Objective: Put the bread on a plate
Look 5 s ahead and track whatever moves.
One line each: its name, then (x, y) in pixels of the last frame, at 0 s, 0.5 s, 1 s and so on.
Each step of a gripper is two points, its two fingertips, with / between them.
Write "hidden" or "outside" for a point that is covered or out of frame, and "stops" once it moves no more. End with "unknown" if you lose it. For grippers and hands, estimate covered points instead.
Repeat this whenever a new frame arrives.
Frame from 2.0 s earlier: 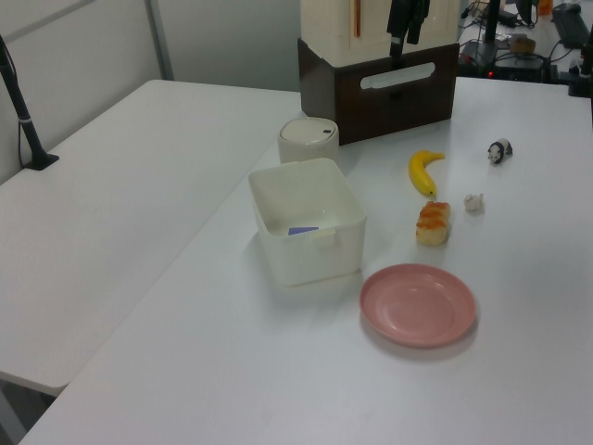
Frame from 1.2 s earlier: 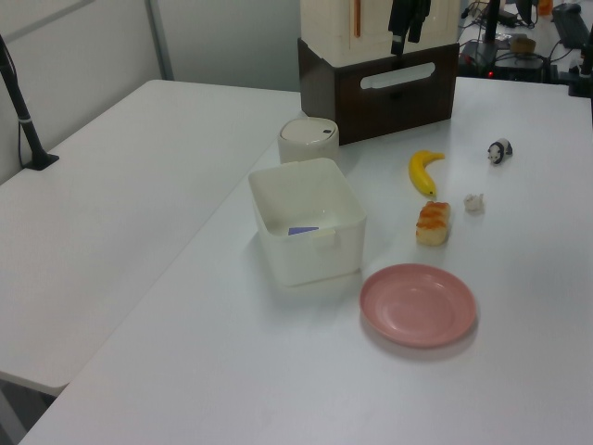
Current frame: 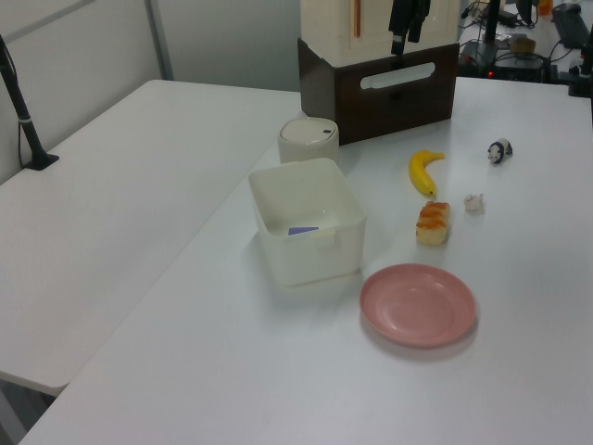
gripper: (413, 43)/(397, 55) (412, 43)/(398, 55) (416, 54)/(403, 67) (420, 88)/(414, 109) (421, 101)/(423, 126) (422, 129)/(417, 155) (434, 160)/(426, 188) (434, 174)/(425, 203) (441, 181)/(432, 211) (444, 190)/(439, 224) (435, 196)/(441, 231)

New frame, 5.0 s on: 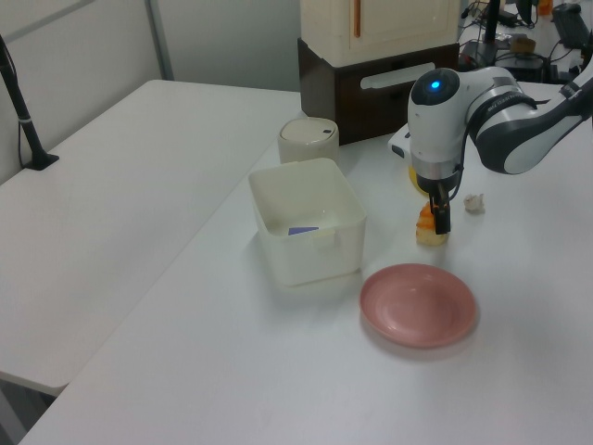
toy bread roll: (433, 223) (433, 223) (433, 223) (429, 220) (421, 209) (417, 194) (422, 202) (433, 249) (425, 278) (429, 308) (429, 308)
gripper: (436, 196)/(441, 231) (432, 198)/(449, 230) (431, 204)/(455, 229) (429, 210)/(440, 221) (426, 202)/(430, 206) (422, 186)/(425, 191) (429, 196)/(429, 202) (446, 249)/(446, 256) (433, 264)/(433, 276) (426, 244)/(427, 283) (396, 169)/(386, 200)

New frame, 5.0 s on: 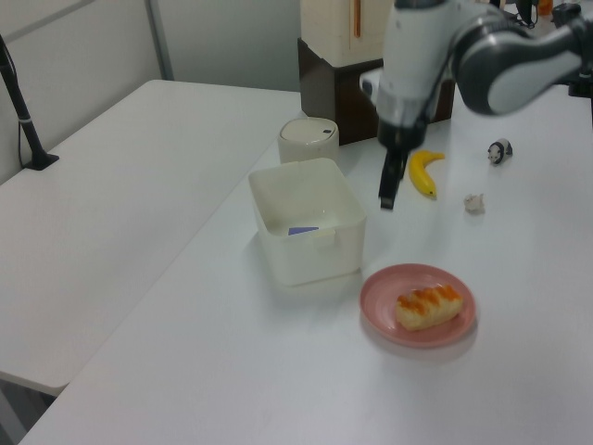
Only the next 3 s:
gripper: (397, 177)/(387, 209) (401, 114)/(389, 137) (404, 73)/(387, 91) (404, 61)/(386, 75) (412, 60)/(394, 74) (409, 76)/(388, 92) (409, 74)/(388, 90)

